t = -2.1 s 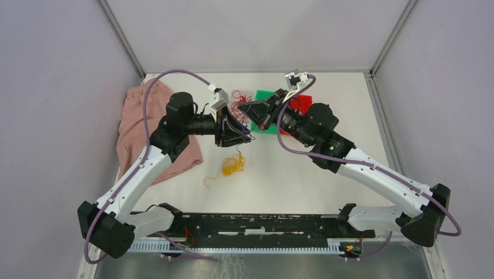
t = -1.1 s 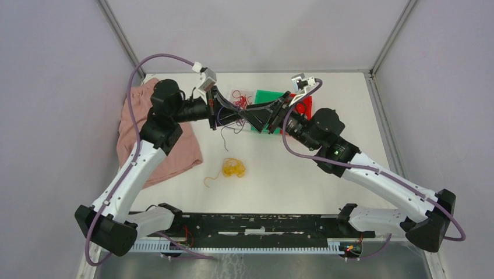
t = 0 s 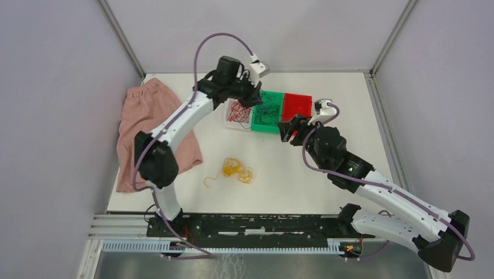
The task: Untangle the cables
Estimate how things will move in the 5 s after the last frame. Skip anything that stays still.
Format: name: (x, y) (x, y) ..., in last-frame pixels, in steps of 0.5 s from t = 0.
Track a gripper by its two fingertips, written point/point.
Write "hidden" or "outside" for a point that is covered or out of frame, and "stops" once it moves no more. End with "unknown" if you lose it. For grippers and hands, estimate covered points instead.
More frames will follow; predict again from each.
dark purple cable: (263, 102) (279, 87) (284, 85) (276, 98) (268, 112) stops
robot's left gripper: (262, 102)/(262, 102) (274, 92)/(274, 92) (281, 88)/(281, 88) (266, 96)/(278, 104) (258, 83)/(270, 90) (201, 62)/(219, 67) (187, 86)/(204, 87) (186, 86)/(203, 88) (188, 90)/(205, 92) stops
robot's right gripper: (279, 122)/(293, 121) (295, 122)/(310, 124) (298, 125)/(313, 126) (300, 126)/(315, 127) (291, 124)/(308, 125) (284, 115)/(298, 121) (278, 111)/(287, 119) (281, 117)/(290, 125) (286, 111)/(296, 118) (281, 111)/(289, 118) (278, 109)/(283, 116)

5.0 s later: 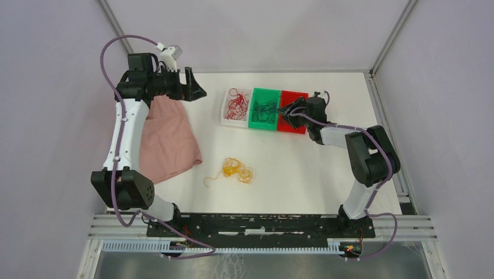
yellow cable: (239, 171) (239, 171) (239, 171) (239, 171) (239, 171) (239, 171) (239, 171) (239, 170) (237, 165) (236, 162) (235, 168)
yellow cable: (230, 170) (230, 170) (230, 170) (230, 170) (230, 170) (230, 170) (230, 170) (230, 169) (231, 169) (235, 170) (234, 179)
robot's left gripper: (189, 91)/(206, 93) (189, 91)/(205, 94) (186, 91)/(203, 93) (186, 92)/(202, 94) (182, 93)/(199, 99) (181, 94)/(198, 101) (183, 93)/(199, 101) (184, 96)/(200, 103) (204, 119)/(213, 131) (225, 138)/(229, 156) (228, 140)/(230, 148)
robot's right gripper: (278, 110)/(283, 116) (278, 111)/(279, 112) (268, 102)/(268, 102) (260, 109)/(260, 109) (251, 103)/(262, 103) (246, 136)/(259, 130) (250, 170)/(258, 167) (250, 171)/(251, 171) (246, 158)/(246, 158) (234, 146)/(234, 146) (231, 150)/(231, 150)

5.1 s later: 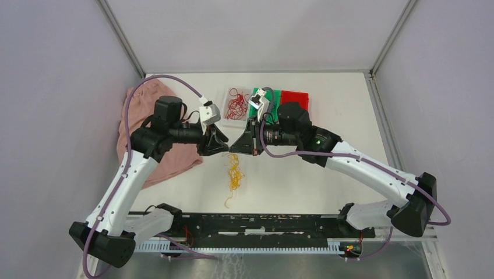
yellow cable: (235, 169) (229, 159) (223, 150) (220, 146) (221, 150) (222, 154) (225, 160) (229, 154) (227, 146) (216, 141) (218, 144)
yellow cable: (234, 180) (227, 170) (221, 159) (219, 154) (223, 157) (223, 161) (225, 168) (226, 165) (223, 156) (211, 149) (215, 152)
robot's left gripper: (229, 141)/(231, 149) (230, 143)/(230, 143) (225, 122)/(225, 122) (221, 121)/(221, 121) (220, 124)/(220, 124) (224, 126)/(224, 126) (228, 134)/(228, 134) (229, 138)/(229, 138) (222, 126)/(222, 126) stops
robot's right gripper: (230, 149)/(230, 149) (226, 147)/(227, 146) (236, 140)/(245, 135) (224, 135)/(236, 128) (222, 126)/(233, 119) (225, 126)/(234, 121) (224, 126)/(234, 121) (245, 120)/(246, 120) (274, 121)/(275, 121) (234, 137)/(247, 128) (223, 130)/(235, 121)

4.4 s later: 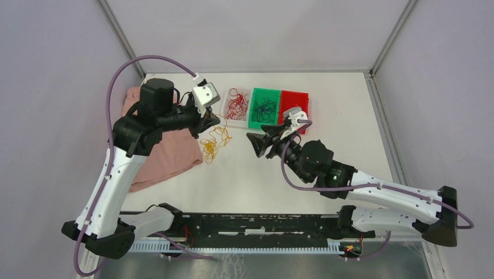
yellow cable: (216, 140) (217, 144) (221, 149) (226, 155) (223, 153) (233, 150) (241, 135) (241, 124) (234, 108) (220, 105) (212, 117)
yellow cable: (211, 149) (214, 151) (221, 156) (227, 163) (222, 159) (235, 157) (248, 144) (254, 139) (259, 151) (260, 163) (257, 163)
robot's left gripper: (220, 121)/(220, 121) (222, 122)/(222, 122) (225, 126)/(225, 126) (226, 128)/(226, 128) (226, 129)/(226, 129) (226, 126)/(226, 126) (218, 113)/(218, 113) (202, 90)/(202, 90) (177, 65)/(177, 65) (156, 50)/(156, 50) (196, 77)/(196, 77)
robot's right gripper: (247, 133)/(260, 126) (223, 133)/(235, 123) (225, 126)/(237, 118) (228, 119)/(238, 113) (223, 116)/(236, 110) (242, 122)/(253, 119) (269, 128)/(279, 126) (290, 135)/(300, 134) (304, 131)/(315, 132) (320, 130)/(331, 132) (272, 130)/(294, 121)

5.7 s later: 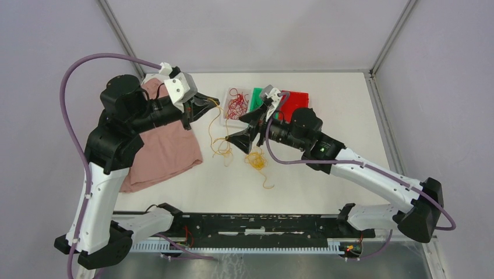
yellow cable: (220, 138) (223, 147) (226, 149) (224, 143) (227, 145) (256, 123) (286, 117) (294, 109) (294, 113) stops
robot's left gripper: (219, 101)/(219, 101) (221, 104)/(221, 104) (222, 105)/(222, 105) (223, 104)/(223, 104) (223, 103)/(223, 103) (211, 89)/(224, 113) (209, 110)/(223, 133) (204, 109)/(219, 132) stops
robot's right gripper: (226, 137)/(238, 119) (219, 140)/(226, 123) (240, 137)/(250, 118) (217, 155)/(218, 132) (207, 149)/(208, 139) (244, 102)/(244, 102) (293, 85)/(293, 85) (301, 73)/(301, 73) (304, 69)/(304, 69) (301, 98)/(302, 98) (294, 107)/(306, 107)

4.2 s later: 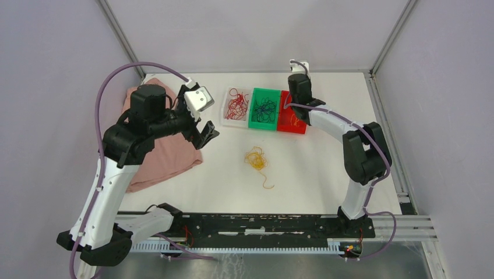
robot's right gripper: (304, 89)/(304, 89) (297, 104)/(302, 104) (294, 97)/(304, 98) (285, 98)/(291, 99) (293, 106)/(293, 106) (289, 103)/(295, 104) (281, 103)/(286, 104) (281, 106)/(283, 106) (282, 106)/(284, 107) (285, 104)/(285, 104) (290, 106)/(290, 106)

